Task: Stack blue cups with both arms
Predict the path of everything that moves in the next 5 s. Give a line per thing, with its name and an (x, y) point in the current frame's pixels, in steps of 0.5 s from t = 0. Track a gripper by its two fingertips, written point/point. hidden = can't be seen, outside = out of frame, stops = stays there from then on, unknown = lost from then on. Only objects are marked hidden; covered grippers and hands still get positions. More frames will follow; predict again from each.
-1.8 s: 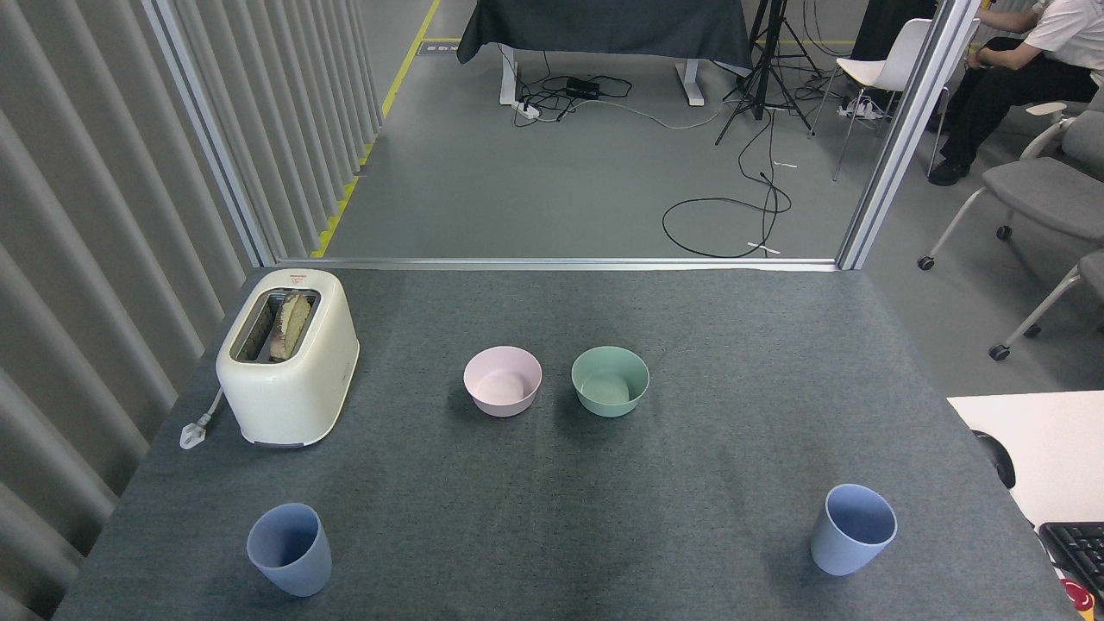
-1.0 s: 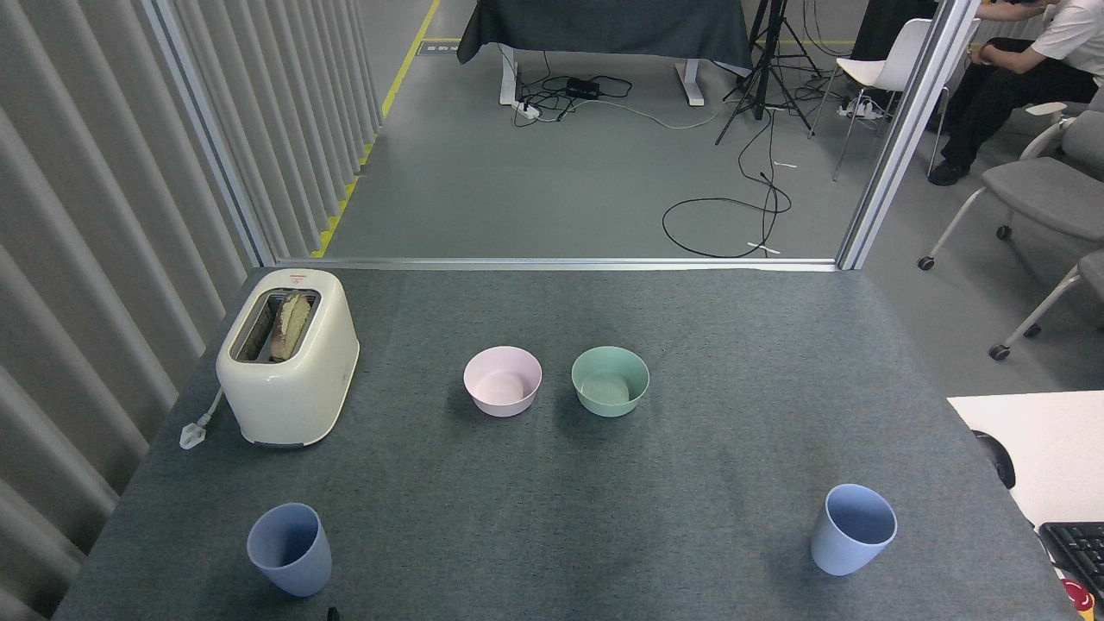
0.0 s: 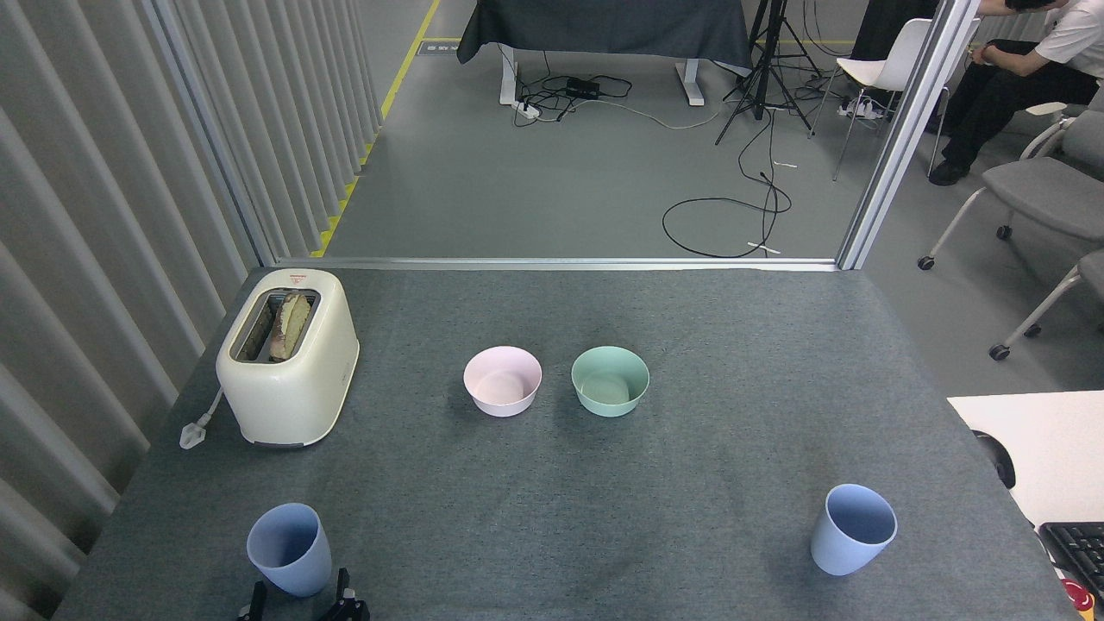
blue cup: (290, 549) (290, 549) (290, 547) (348, 545) (468, 548) (544, 550) (549, 555) (552, 562) stops
left gripper: (260, 583)/(343, 569) (262, 566)/(343, 554) (267, 560)/(336, 548) (326, 556)/(391, 546) (442, 557)/(508, 557) (513, 557)/(578, 566) (515, 560)/(584, 569) (513, 549)/(588, 574) (475, 586)/(557, 606) outside outside

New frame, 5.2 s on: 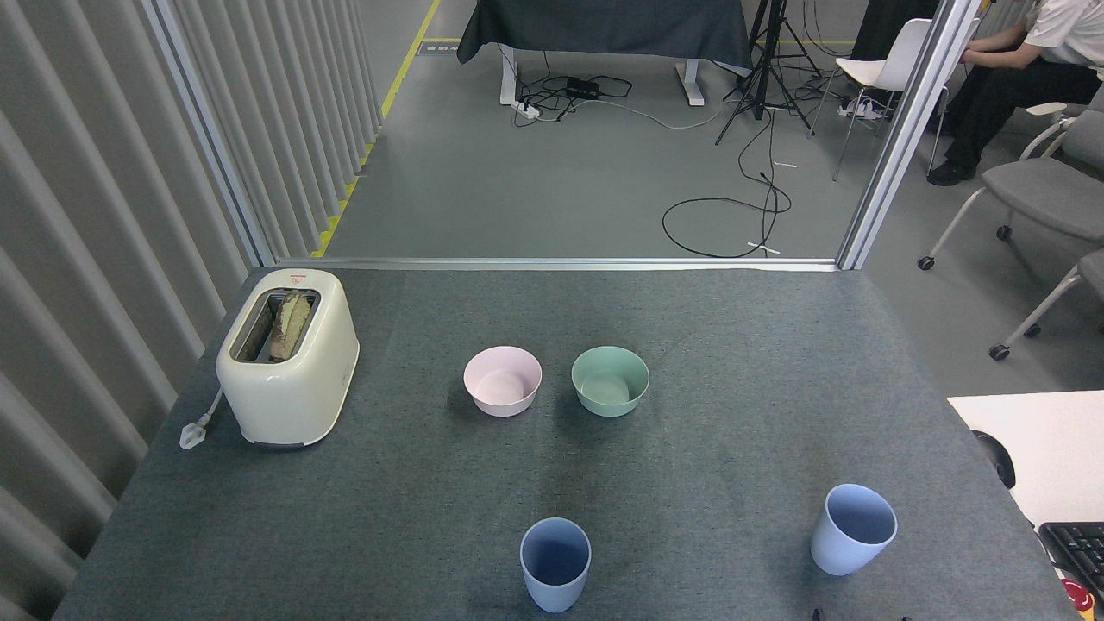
blue cup: (852, 530) (852, 530) (853, 529) (852, 527) (828, 501) (739, 451) (605, 485) (571, 512) (559, 525) (557, 532) (554, 543)
right gripper: (816, 609)/(906, 618) (814, 566)/(897, 573) (807, 543)/(885, 550) (809, 529)/(878, 536) (786, 506)/(856, 512) (696, 464)/(771, 464) (565, 506)/(643, 491) (533, 534)/(609, 517) (521, 546)/(597, 527) (525, 532)/(605, 508) (535, 499)/(622, 464)

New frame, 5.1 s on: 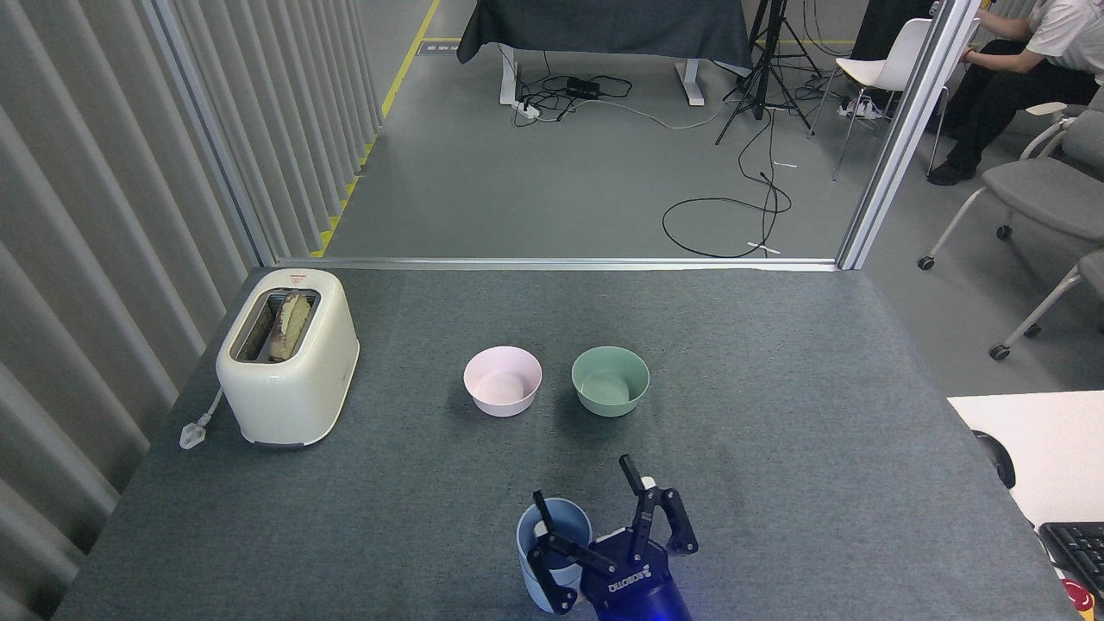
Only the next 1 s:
right gripper: (536, 493)/(624, 457) (707, 572)/(794, 558) outside

